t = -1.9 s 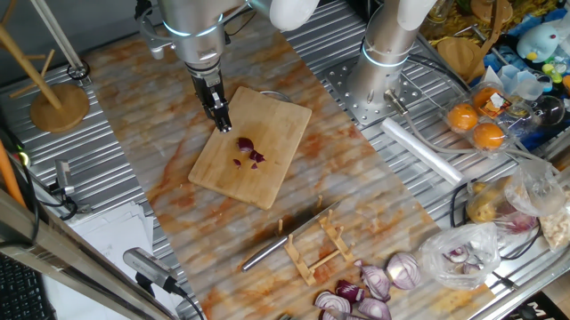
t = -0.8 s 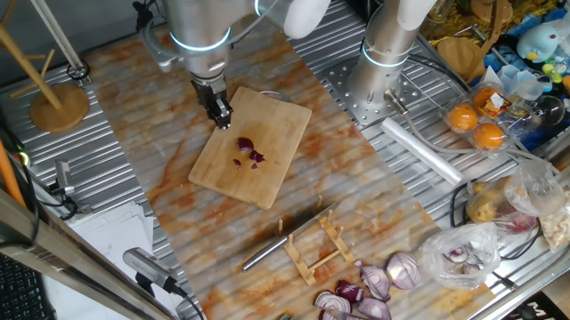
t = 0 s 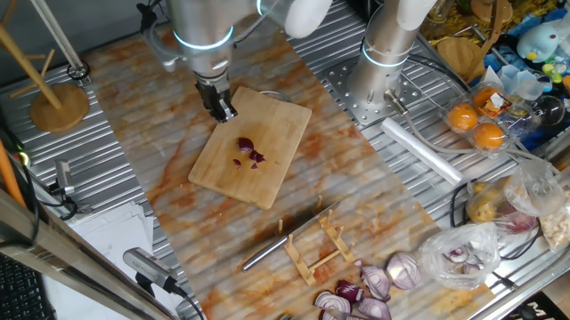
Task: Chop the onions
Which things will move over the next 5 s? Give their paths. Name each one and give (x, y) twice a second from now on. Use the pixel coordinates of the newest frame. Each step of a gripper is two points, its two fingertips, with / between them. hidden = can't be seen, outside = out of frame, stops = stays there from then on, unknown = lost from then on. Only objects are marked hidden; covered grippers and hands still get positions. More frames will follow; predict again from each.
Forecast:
steel kitchen knife: (295, 233) (295, 233) (295, 233) (295, 233) (295, 233) (295, 233) (295, 233) (293, 232) (287, 230) (280, 227) (269, 225)
wooden knife rack: (316, 246) (316, 246) (316, 246) (316, 246) (316, 246) (316, 246) (316, 246) (314, 246) (306, 247) (297, 248) (285, 247)
gripper: (218, 119)/(218, 119) (228, 141)/(228, 141) (230, 147)/(230, 147) (230, 147)/(230, 147) (231, 146)/(231, 146) (246, 165)/(246, 165) (270, 193)/(270, 193) (272, 193)/(272, 193) (272, 193)/(272, 193) (279, 200)/(279, 200) (287, 213)/(287, 213)

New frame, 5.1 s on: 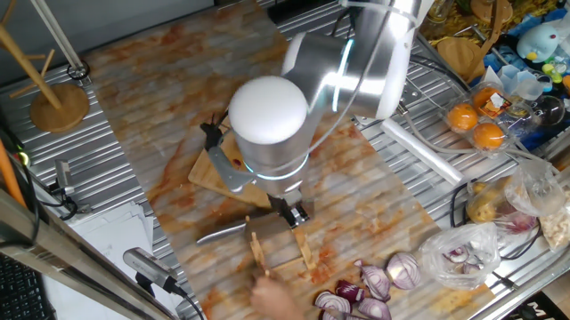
gripper: (286, 212)/(286, 212) (266, 202)/(266, 202) (261, 199)/(261, 199) (268, 202)/(263, 194) (272, 209)/(265, 197) (276, 211)/(268, 199) (276, 211)/(268, 199) (274, 208)/(270, 201) (277, 213)/(270, 201) (277, 215)/(270, 204) (276, 217)/(270, 205)

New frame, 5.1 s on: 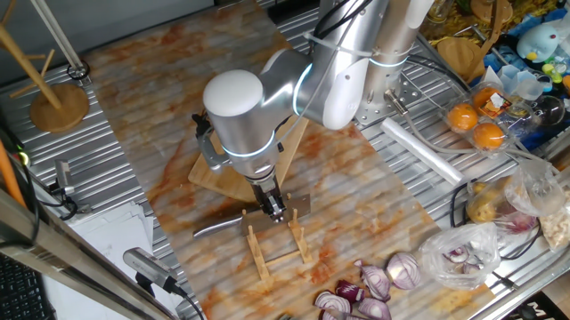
gripper: (276, 217)/(270, 206) (275, 215)/(271, 209) (275, 216)/(272, 210) (276, 216)/(272, 211) (275, 216)/(273, 212) (275, 214)/(274, 212) (275, 214)/(274, 212) (275, 214)/(273, 212) (275, 214)/(273, 212) (270, 213)/(269, 213) (263, 218)/(263, 217)

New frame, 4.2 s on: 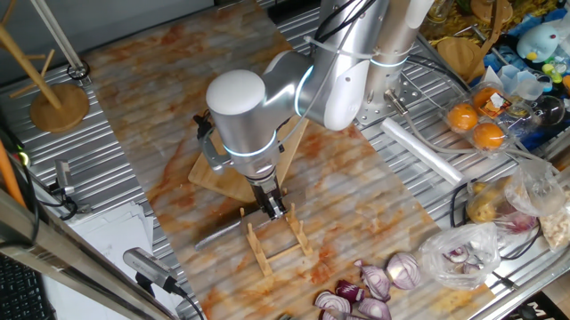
steel kitchen knife: (256, 217) (254, 217) (252, 217) (250, 217) (250, 218) (246, 226) (244, 228) (246, 223) (246, 220) (245, 219) (242, 197)
gripper: (272, 214)/(272, 214) (265, 217)/(265, 216) (265, 215)/(264, 215) (266, 204)/(265, 204) (265, 205)/(265, 205) (258, 217)/(258, 216) (261, 211)/(260, 211) (260, 208)/(260, 207) (260, 209)/(259, 209) (260, 210)/(259, 209) (254, 182)/(254, 181)

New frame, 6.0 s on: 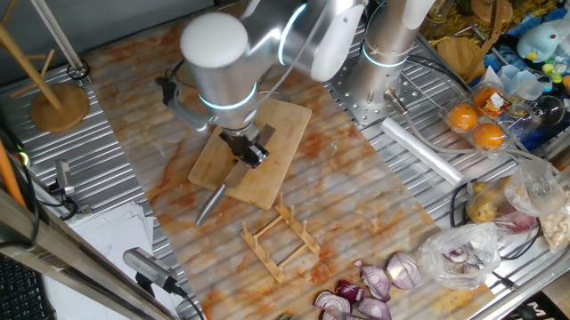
steel kitchen knife: (239, 171) (239, 172) (239, 171) (238, 168) (238, 158) (238, 136) stops
gripper: (247, 160)/(247, 160) (248, 163)/(248, 162) (249, 162)/(248, 161) (249, 162)/(248, 161) (248, 153)/(247, 152) (248, 132)/(248, 131) (249, 124)/(249, 123) (248, 126)/(248, 125) stops

